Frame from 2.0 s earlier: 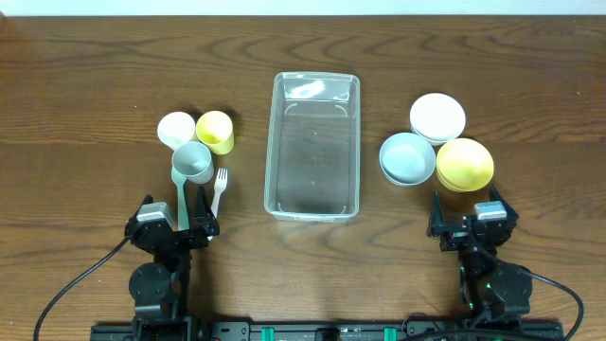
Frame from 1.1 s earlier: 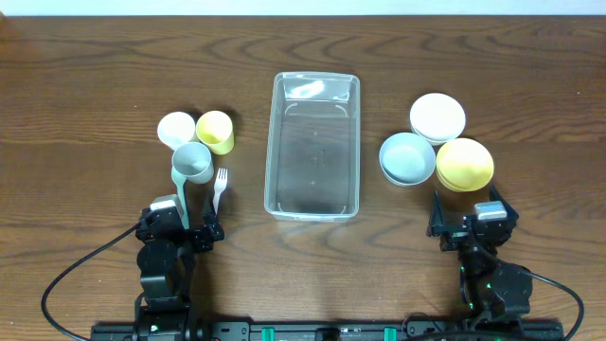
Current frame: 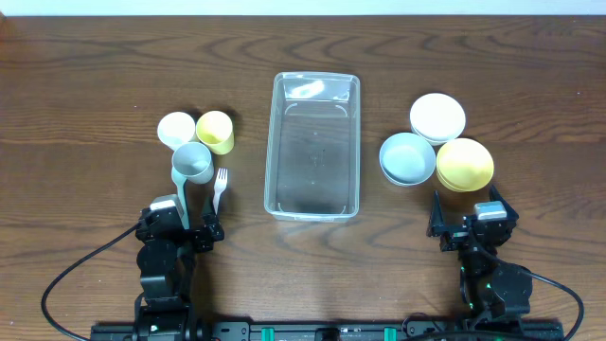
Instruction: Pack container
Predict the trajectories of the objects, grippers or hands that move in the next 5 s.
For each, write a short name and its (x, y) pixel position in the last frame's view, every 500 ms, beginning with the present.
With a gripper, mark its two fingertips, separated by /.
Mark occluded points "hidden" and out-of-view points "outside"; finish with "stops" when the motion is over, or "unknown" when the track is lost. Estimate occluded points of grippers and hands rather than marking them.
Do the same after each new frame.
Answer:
robot's left gripper: (163, 205)/(208, 198) (162, 205)/(208, 198) (162, 205)/(208, 198) (162, 205)/(208, 198) (168, 205)/(210, 195) (174, 194)/(218, 189) (161, 161)/(210, 153) (159, 142)/(209, 132) (158, 151)/(206, 140) stops
robot's right gripper: (435, 191)/(488, 187) (435, 191)/(488, 187) (435, 191)/(488, 187) (435, 191)/(488, 187) (435, 190)/(482, 189) (420, 196)/(463, 193) (422, 166)/(470, 162) (415, 130)/(463, 128) (403, 150)/(444, 152) (428, 151)/(473, 157) (484, 152)/(520, 168)

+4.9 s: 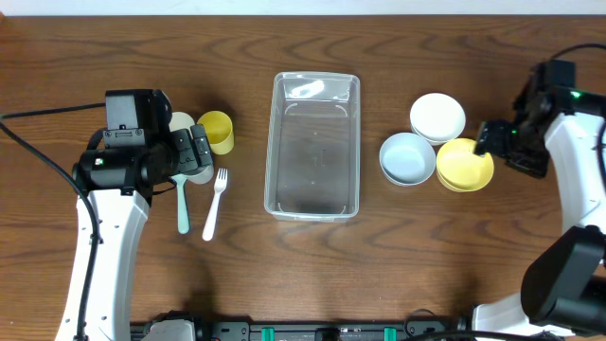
yellow bowl: (465, 165) (465, 165) (463, 163) (479, 145) (413, 112) (341, 91) (310, 97) (307, 108) (306, 115) stops
robot's right gripper: (480, 152)/(517, 168) (472, 165)/(504, 180) (480, 175)/(487, 179) (501, 167)/(501, 167) (442, 123)/(442, 123) (361, 74)/(361, 74) (329, 102)/(329, 102) (327, 103)/(334, 105) (326, 81)/(347, 84) (481, 82)/(509, 94) (466, 123)/(490, 135)

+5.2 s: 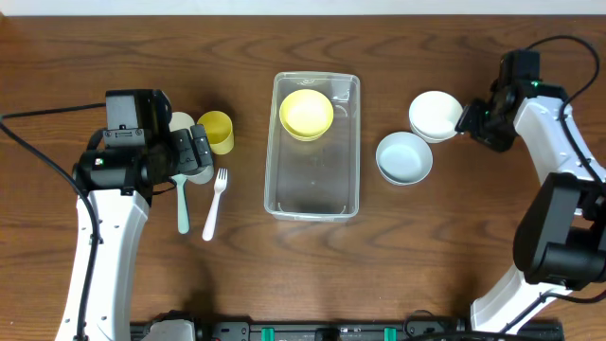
white bowl: (437, 117) (427, 100) (418, 84) (381, 79) (305, 93) (306, 112) stops
blue-grey bowl: (404, 158) (403, 160) (401, 162) (401, 163) (401, 163) (401, 163) (401, 163) (401, 163) (401, 163) (399, 128) (358, 116)
robot's right gripper: (458, 127)/(480, 139) (449, 135)/(459, 141) (460, 115)/(460, 115) (374, 72)/(374, 72) (328, 95)/(330, 95) (326, 96)/(338, 97) (455, 89)/(481, 96) (427, 157)/(445, 161) (422, 168)/(432, 171) (421, 127)/(421, 127) (350, 69)/(350, 69)

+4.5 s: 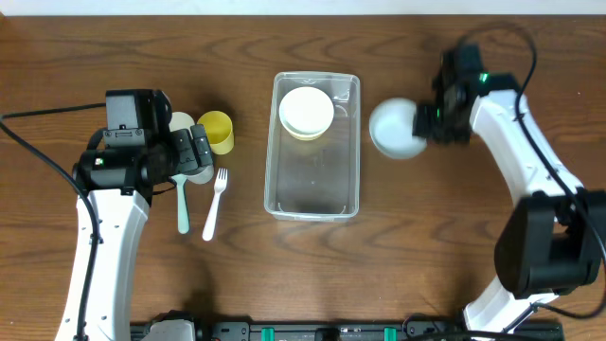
blue-grey bowl: (399, 128) (358, 116) (318, 104) (306, 110) stops
blue-grey cup: (193, 162) (193, 162) (193, 162) (193, 162) (193, 162) (193, 162) (193, 162) (194, 163) (195, 163) (196, 164) (202, 151)
robot's left gripper: (158, 152)/(206, 141) (158, 152)/(206, 141) (158, 152)/(206, 141) (158, 152)/(206, 141) (158, 152)/(206, 141) (161, 152)/(208, 140) (143, 153)/(191, 140) (153, 168)/(183, 159) (168, 164)/(177, 162) (178, 167)/(178, 167) (173, 145)/(174, 145)
robot's right gripper: (421, 127)/(421, 127) (350, 69)/(350, 69) (332, 101)/(332, 101) (320, 99)/(339, 98) (469, 52)/(519, 70) (495, 81)/(541, 108) stops

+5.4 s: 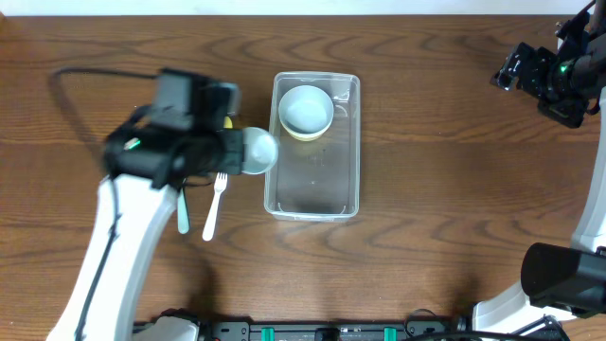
blue-grey cup: (255, 151) (307, 153) (319, 149) (322, 149) (320, 150) stops
white cup: hidden (178, 133) (178, 133) (178, 133) (178, 133) (178, 133) (176, 137) (205, 135) (256, 128) (299, 127) (312, 142)
robot's left gripper: (243, 145)/(244, 145) (292, 148)/(293, 149) (286, 144)/(300, 149) (202, 95)/(238, 102) (146, 133)/(172, 128) (156, 133)/(174, 129) (155, 141)/(165, 139) (153, 140)/(154, 140) (210, 100)/(211, 101) (288, 124)/(289, 124) (289, 135)/(292, 136)

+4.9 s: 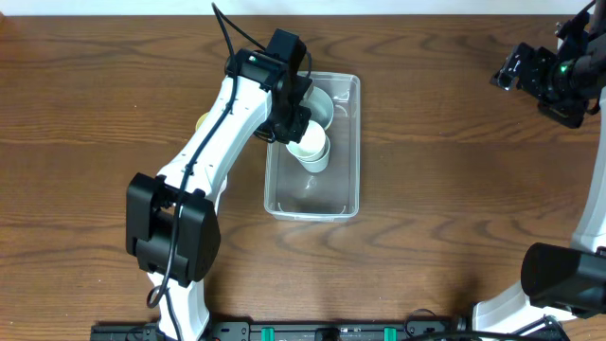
blue-grey cup: (313, 152) (325, 149) (320, 150) (320, 150) (320, 150) (320, 150) (320, 150) (317, 152) (324, 153) (327, 149) (327, 149)
white cup: (308, 141) (328, 143) (321, 146) (321, 146) (321, 146) (321, 146) (321, 146) (317, 148) (328, 149) (332, 142) (332, 142)
yellow cup: (215, 132) (215, 132) (215, 132) (215, 132) (241, 125) (268, 119) (294, 113) (310, 136) (332, 143) (338, 134) (338, 134)
robot's left gripper: (290, 136)/(291, 136) (279, 134)/(295, 139) (181, 105)/(207, 104) (187, 136)/(201, 134) (197, 133)/(201, 132) (197, 105)/(198, 104) (279, 110)/(280, 111) (296, 130)/(297, 130) (287, 130)/(304, 136) (201, 123)/(233, 127) (181, 182)/(206, 178)

